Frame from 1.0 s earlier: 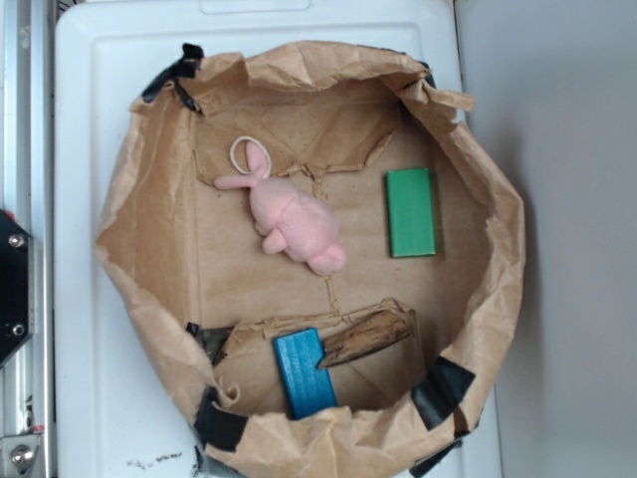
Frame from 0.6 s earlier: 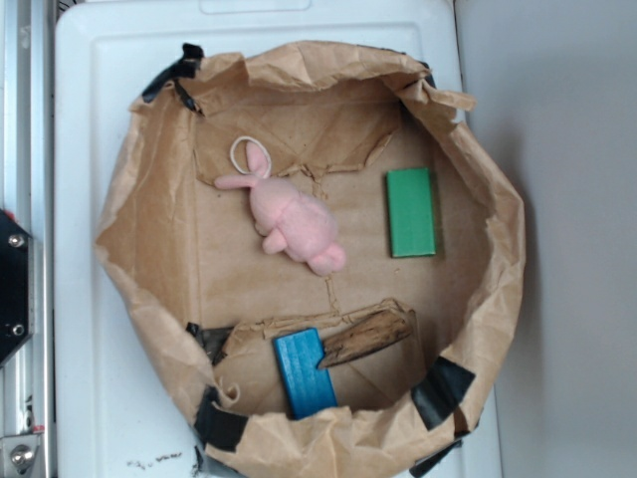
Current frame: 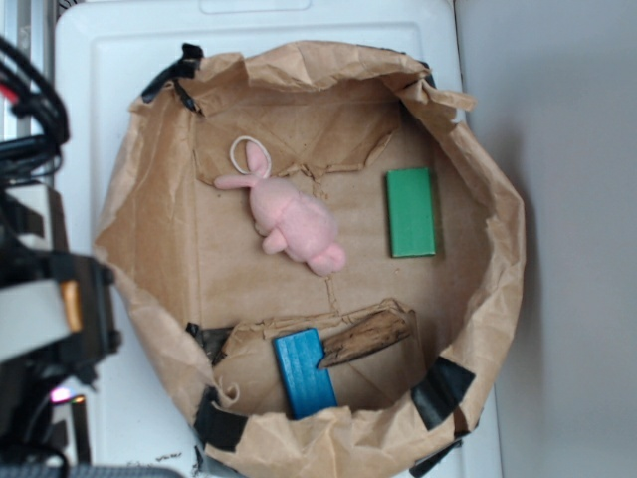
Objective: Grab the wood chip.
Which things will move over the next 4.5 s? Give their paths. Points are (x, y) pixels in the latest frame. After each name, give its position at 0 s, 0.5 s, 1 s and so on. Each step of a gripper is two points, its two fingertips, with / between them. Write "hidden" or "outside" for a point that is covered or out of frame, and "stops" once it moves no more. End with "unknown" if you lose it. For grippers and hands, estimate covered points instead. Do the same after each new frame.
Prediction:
robot's right gripper: (32, 289)/(44, 449) (32, 288)/(44, 448) (156, 324)/(179, 471) (343, 319)/(383, 430) (346, 318)/(387, 429) (314, 232)/(341, 338) (312, 237)/(338, 334) (342, 308)/(375, 399) (367, 314)/(396, 397) (361, 328)/(380, 381)

